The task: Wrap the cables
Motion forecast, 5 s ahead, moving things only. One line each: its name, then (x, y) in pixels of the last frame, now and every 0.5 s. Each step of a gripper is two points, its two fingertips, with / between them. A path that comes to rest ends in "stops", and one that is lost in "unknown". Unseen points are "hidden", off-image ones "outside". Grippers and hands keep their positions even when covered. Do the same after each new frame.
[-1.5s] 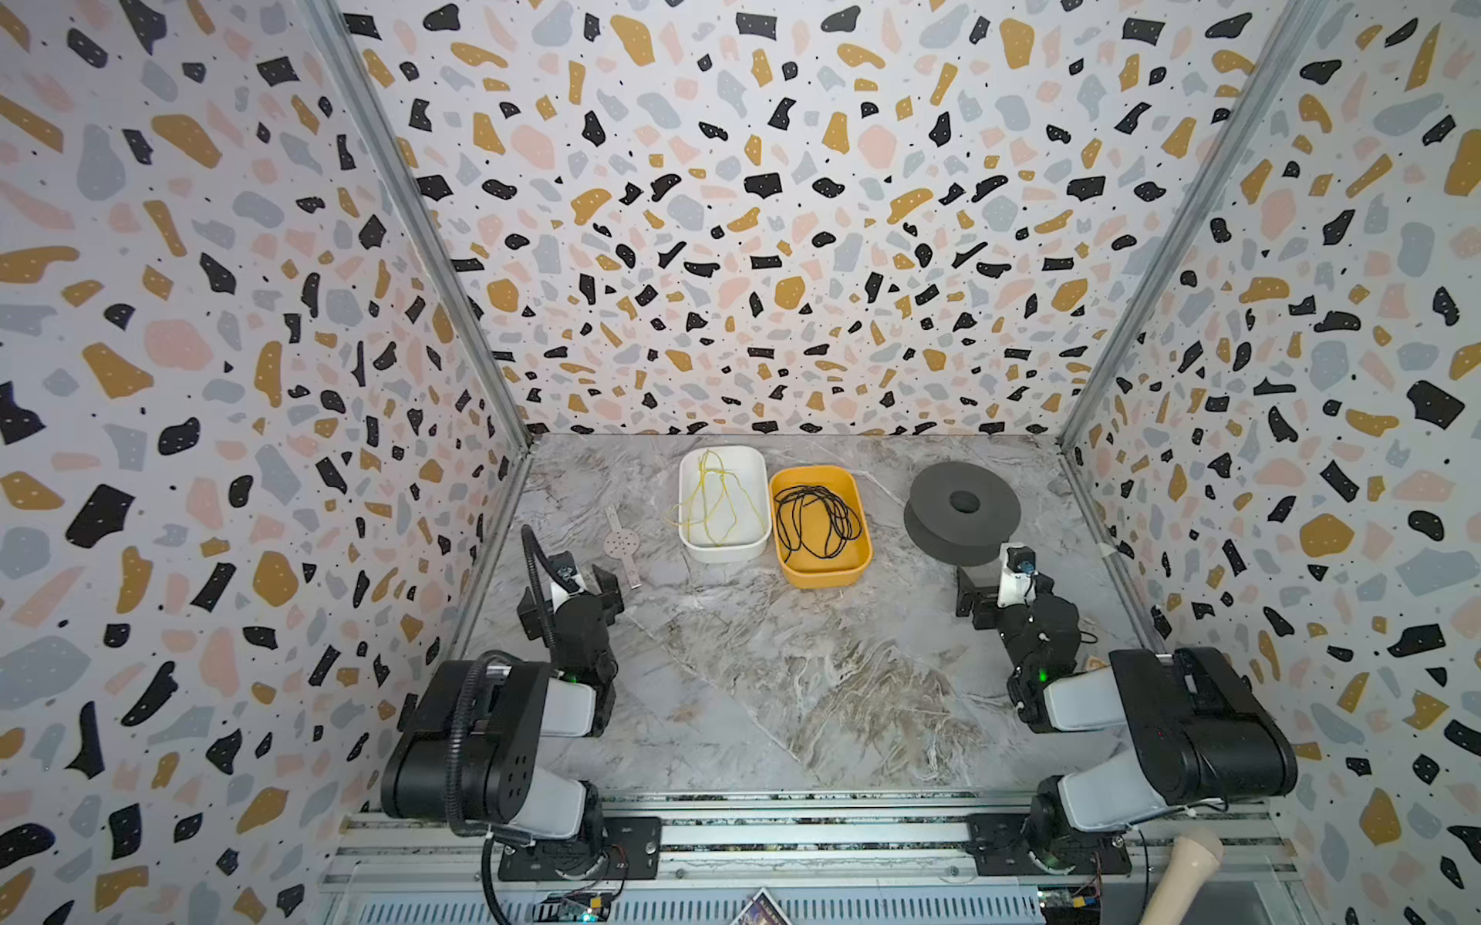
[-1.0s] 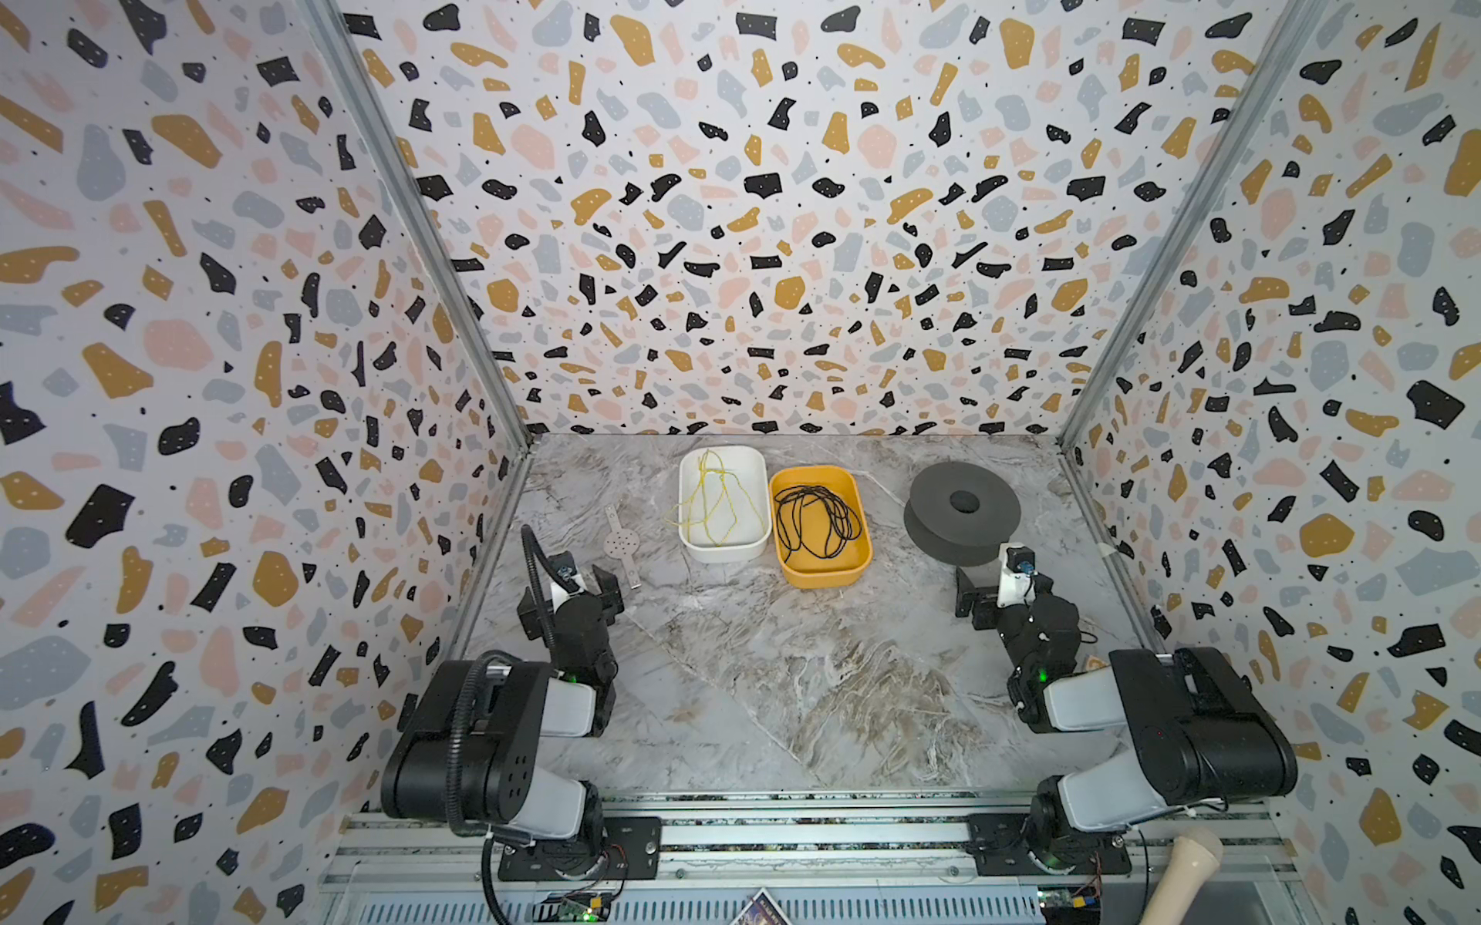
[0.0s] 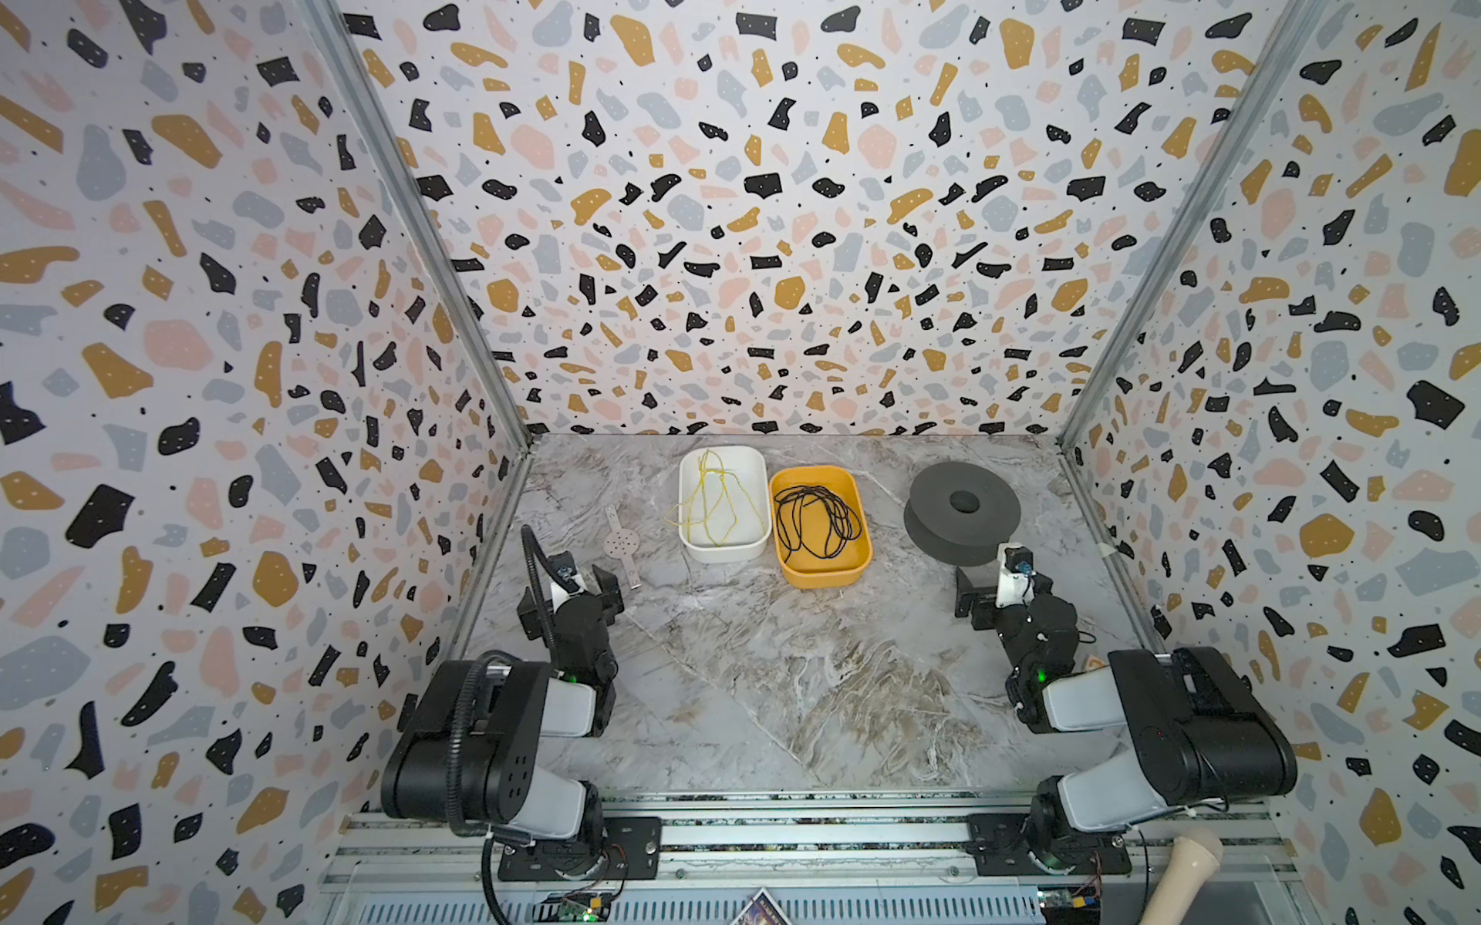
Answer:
black cable: (815, 520) (815, 520) (815, 520) (815, 520) (815, 520) (815, 522) (817, 527) (819, 523) (819, 508) (812, 489) (816, 480)
robot's left gripper: (532, 590)/(593, 570) (520, 546)/(579, 518) (587, 529)/(647, 512) (644, 539)/(700, 532) (650, 544)/(704, 538) (653, 547)/(707, 540) (654, 547)/(708, 541) (653, 547)/(708, 541) (653, 546)/(707, 539) (652, 540)/(707, 534) (671, 543)/(718, 532)
robot's right gripper: (959, 570)/(1015, 566) (953, 528)/(1010, 526) (925, 489)/(976, 499) (837, 509)/(884, 508) (796, 487)/(841, 475) (779, 509)/(823, 494) (801, 508)/(813, 504) (808, 498)/(810, 497) (803, 449)/(805, 449) (788, 442)/(790, 440) (798, 414)/(800, 413)

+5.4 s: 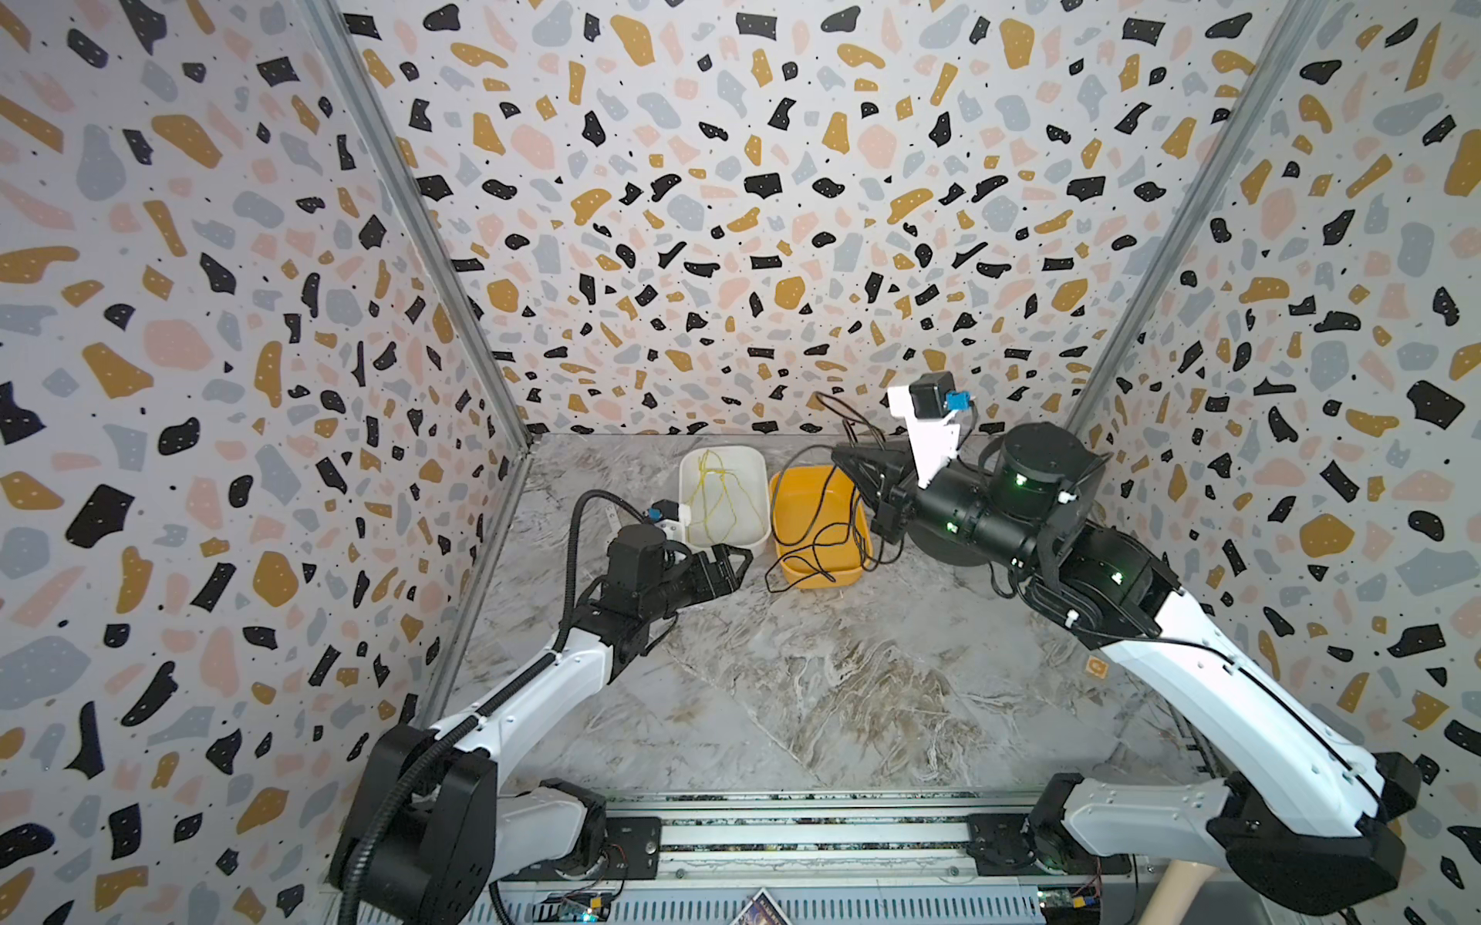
black cable: (833, 499) (886, 599) (891, 636) (903, 648) (907, 649) (907, 647) (907, 646) (915, 638) (924, 639) (925, 655) (913, 661)
robot's left gripper: (711, 568)/(750, 556) (717, 578)/(749, 567) (752, 581)/(787, 571) (756, 575)/(792, 568) (740, 605)/(772, 601) (748, 639)/(778, 635) (768, 675)/(790, 656) (786, 674)/(803, 648) (805, 676)/(816, 656) (805, 650)/(806, 649) (702, 590)/(704, 589)
robot's right gripper: (831, 451)/(833, 449) (920, 551)/(922, 551) (944, 613)/(946, 614) (918, 591)/(962, 597) (817, 565)/(852, 545) (799, 552)/(820, 535) (802, 547)/(803, 546) (839, 494)/(841, 493) (923, 514)/(924, 513) (984, 525)/(986, 525) (1048, 537)/(1050, 538)

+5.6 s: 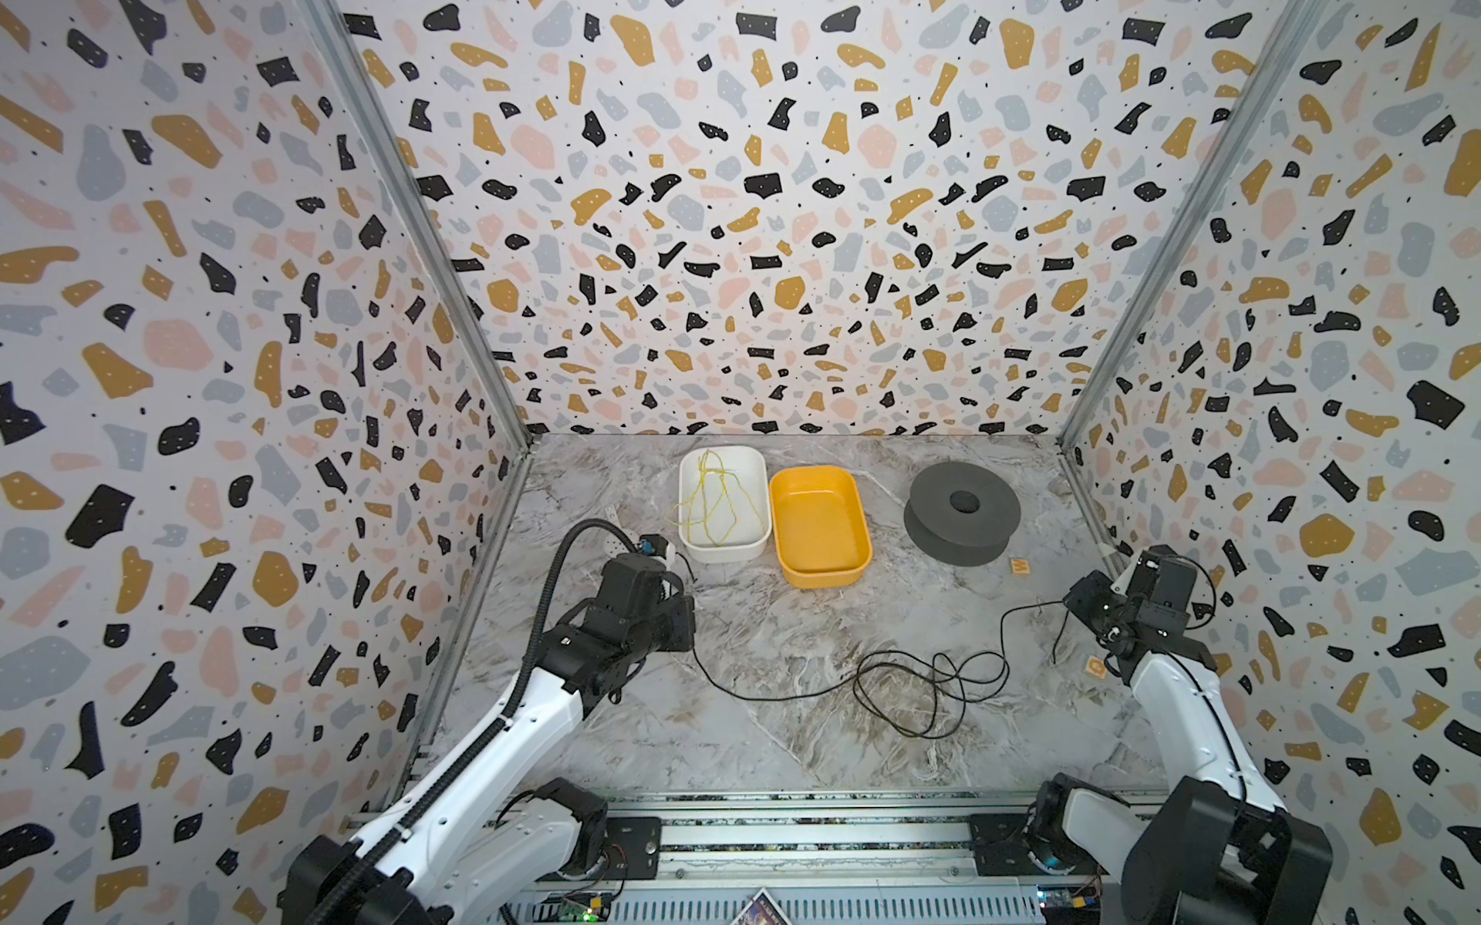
gray spool: (963, 511) (963, 511) (963, 511) (963, 511) (963, 511) (965, 507) (977, 488) (953, 496) (884, 586) (828, 602) (800, 590)
robot's right gripper: (1075, 588)/(1083, 595) (1038, 549)/(1080, 576) (1000, 525)/(1030, 552) (984, 524)/(1001, 553) (969, 528)/(977, 554) (966, 517)/(966, 521) (975, 501)/(975, 503) (947, 503)/(949, 504) (875, 614)/(877, 614) (816, 647)/(819, 647) (783, 626)/(785, 625)

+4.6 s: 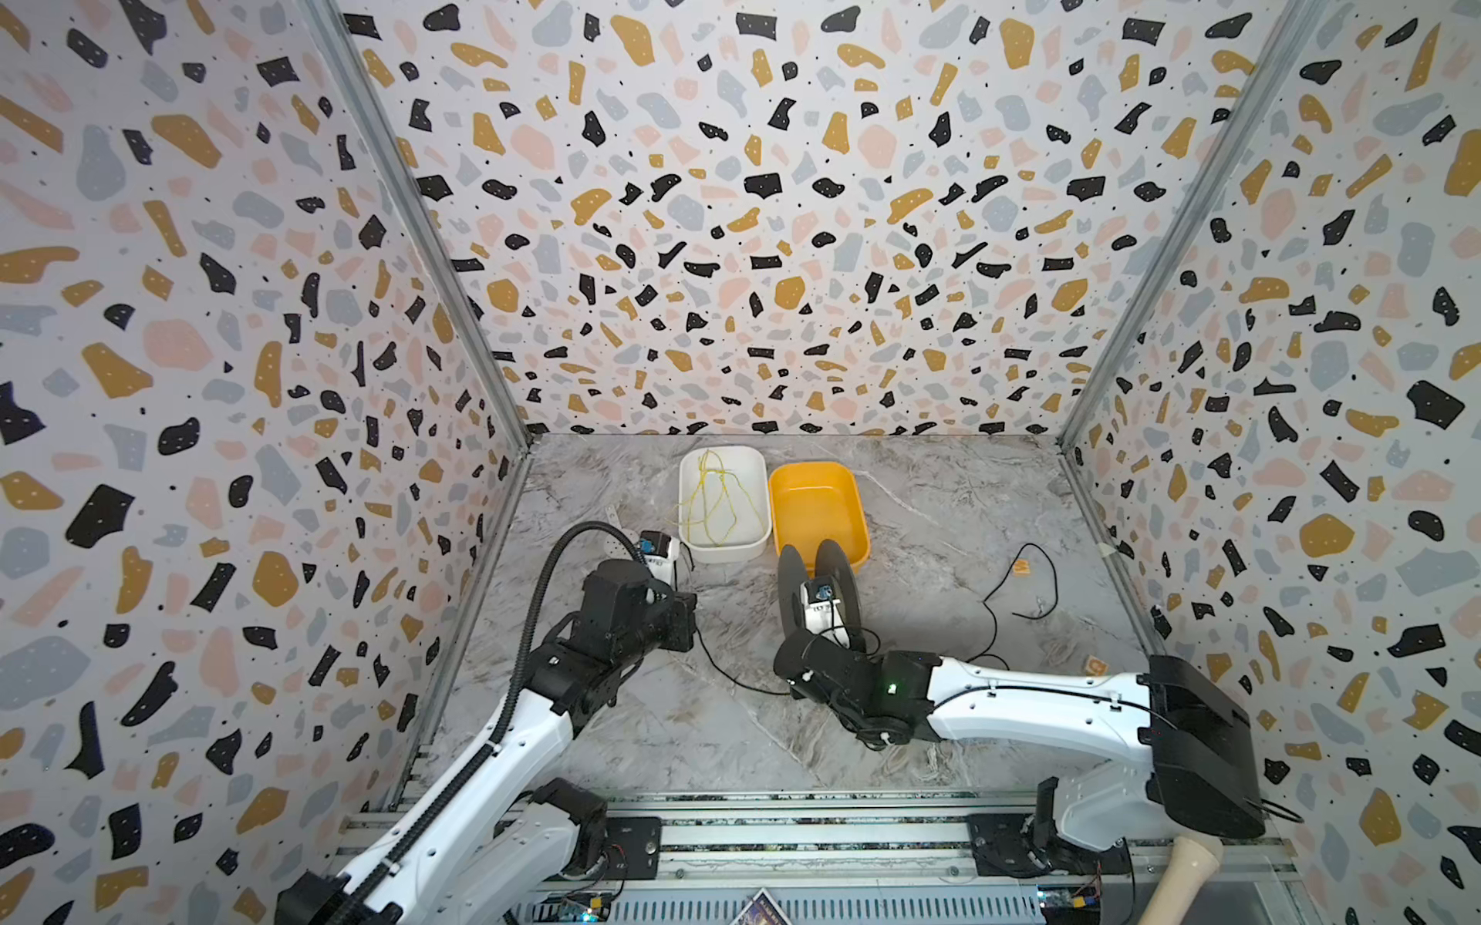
gray spool: (817, 601) (796, 587) (787, 583) stops
robot's left gripper: (694, 599)/(695, 599) (693, 598)/(694, 598) (693, 598)/(694, 598) (693, 599)/(694, 599) (698, 603)/(699, 603) (700, 599)/(701, 599) (697, 579)/(698, 579) (699, 577)/(700, 576) (698, 580)/(699, 580) (694, 583)/(703, 581) (666, 570)/(716, 562)
robot's right gripper: (804, 640)/(807, 639) (777, 622)/(780, 621) (753, 609)/(770, 606) (720, 614)/(768, 601) (720, 627)/(770, 599) (734, 623)/(782, 595) (720, 652)/(761, 612) (709, 648)/(732, 623) (697, 624)/(710, 612) (699, 610)/(701, 609) (742, 572)/(744, 570)

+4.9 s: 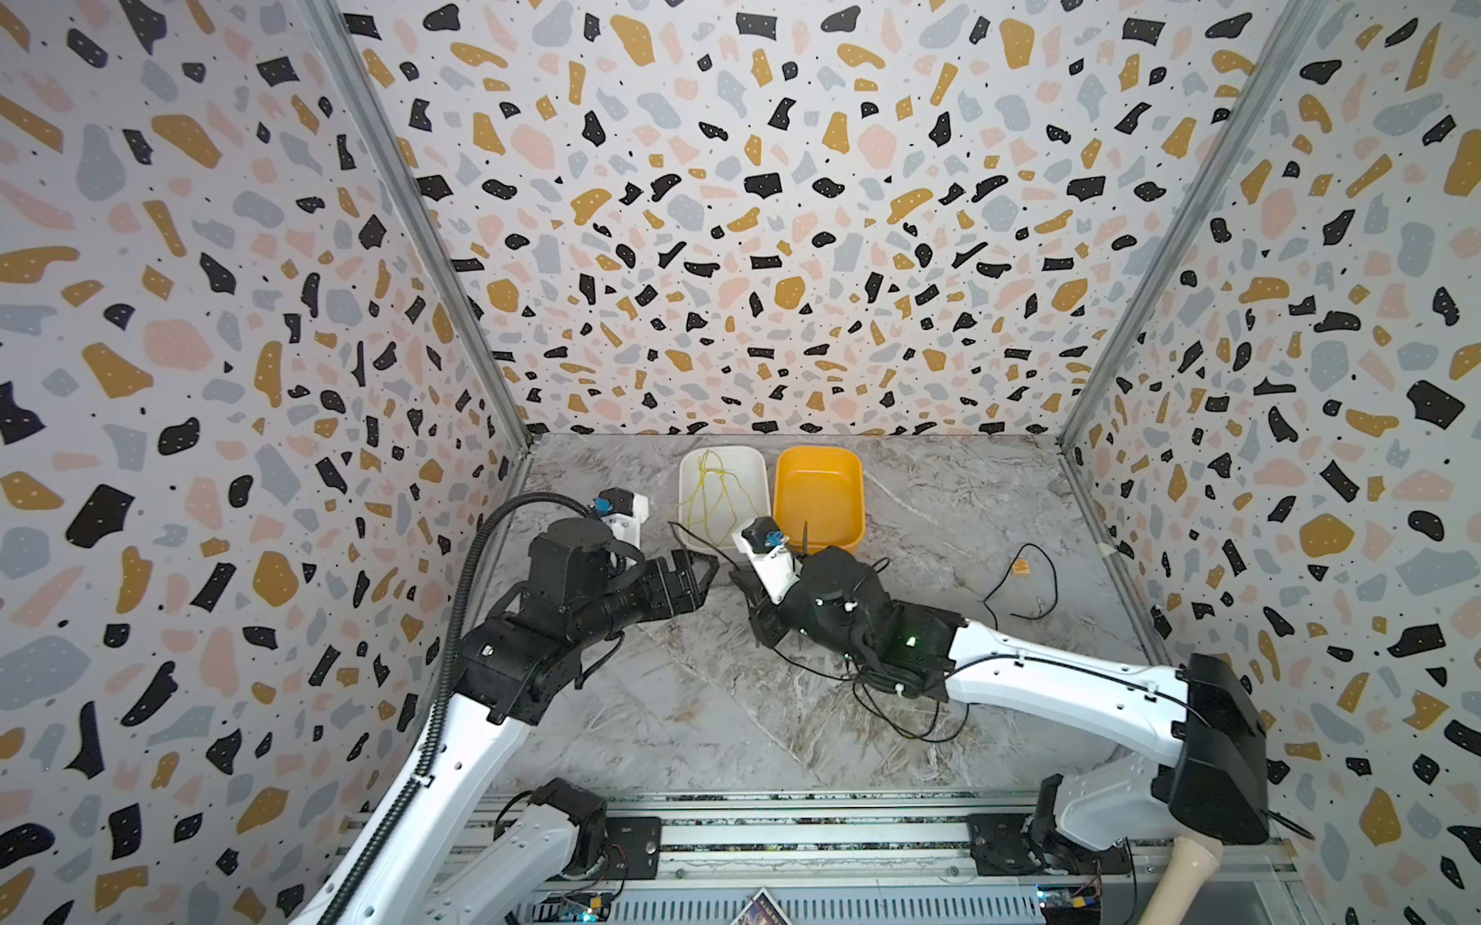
black cable: (893, 650) (914, 643) (928, 629) (936, 635) (935, 638) (930, 639) (924, 641) (918, 644) stops
robot's left gripper: (667, 572)/(716, 563) (682, 557)/(723, 556) (728, 576)/(761, 577) (747, 590)/(765, 592) (753, 580)/(755, 580) (740, 573)/(746, 576) (725, 562)/(754, 578) (692, 543)/(749, 569) (696, 549)/(749, 573) stops
robot's right gripper: (730, 576)/(731, 574) (814, 552)/(815, 550) (888, 525)/(889, 524) (930, 528)/(932, 528) (928, 543)/(930, 543) (908, 548)/(910, 548) (894, 559)/(895, 558) (843, 573)/(843, 572) (816, 563)/(816, 562) (796, 572)/(796, 571) (801, 565)/(801, 565)

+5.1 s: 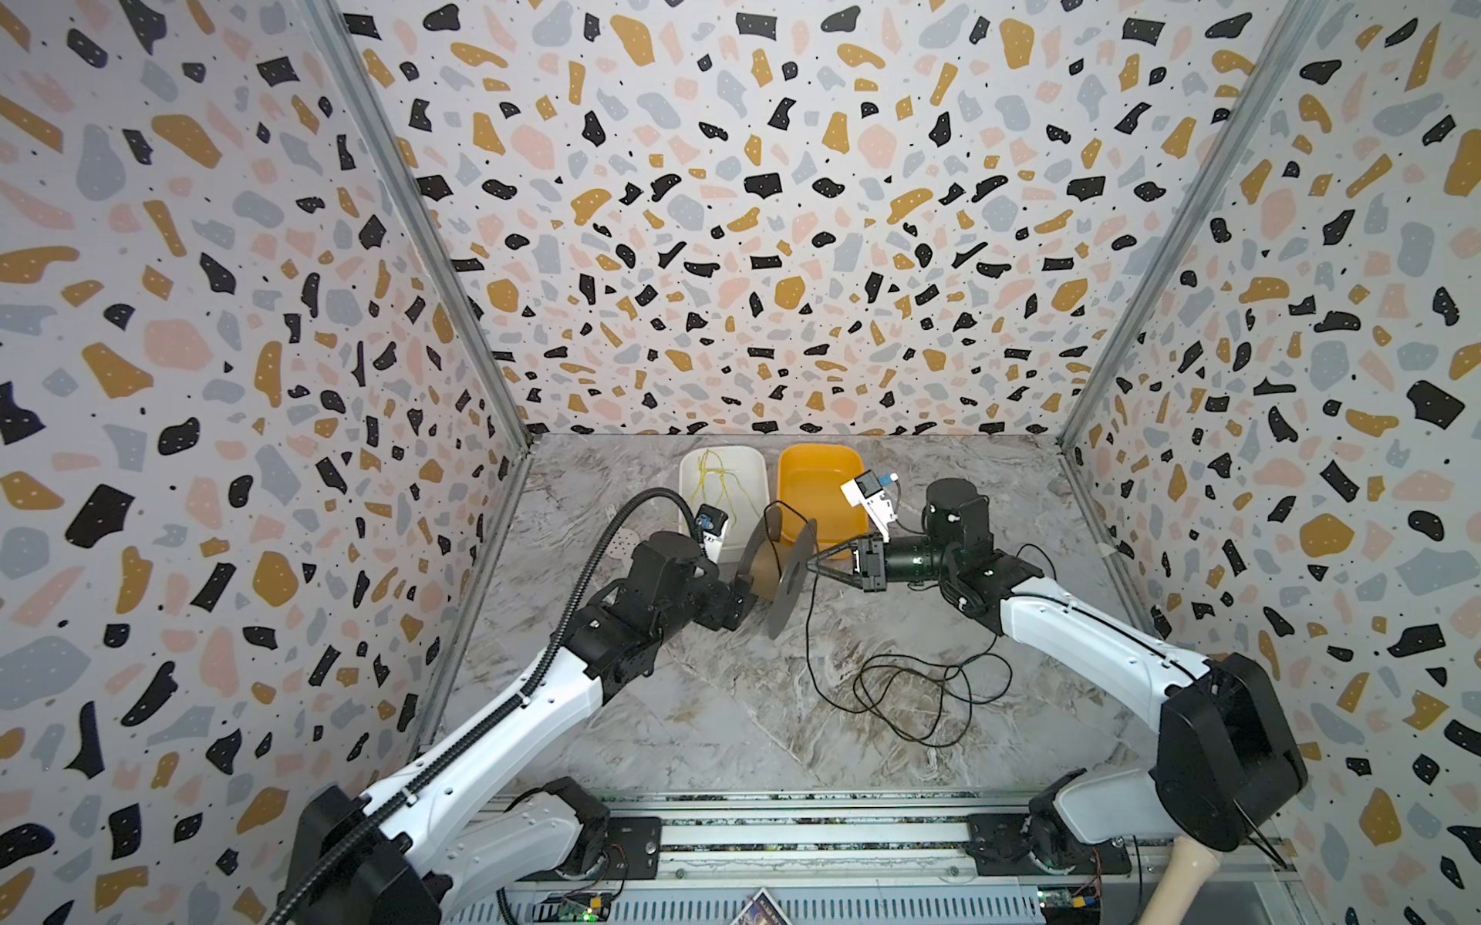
gray spool: (775, 573) (774, 573) (773, 573) (773, 573) (773, 573) (773, 573) (769, 575) (759, 578) (749, 581) (743, 570) (743, 552)
robot's left gripper: (697, 558)/(750, 581) (717, 547)/(769, 563) (727, 541)/(773, 553) (730, 550)/(770, 560) (734, 550)/(762, 557) (734, 551)/(761, 558) (738, 551)/(754, 555) (741, 552)/(744, 553) (732, 559)/(734, 559) (721, 536)/(723, 536) (721, 521)/(723, 522)
robot's right gripper: (806, 565)/(806, 565) (807, 576)/(807, 576) (801, 590)/(801, 590) (804, 594)/(804, 594) (806, 591)/(806, 591) (804, 593)/(804, 593) (802, 596)/(802, 596) (801, 596)/(801, 596) (797, 582)/(802, 580) (806, 584)/(833, 559) (807, 638)/(841, 601)

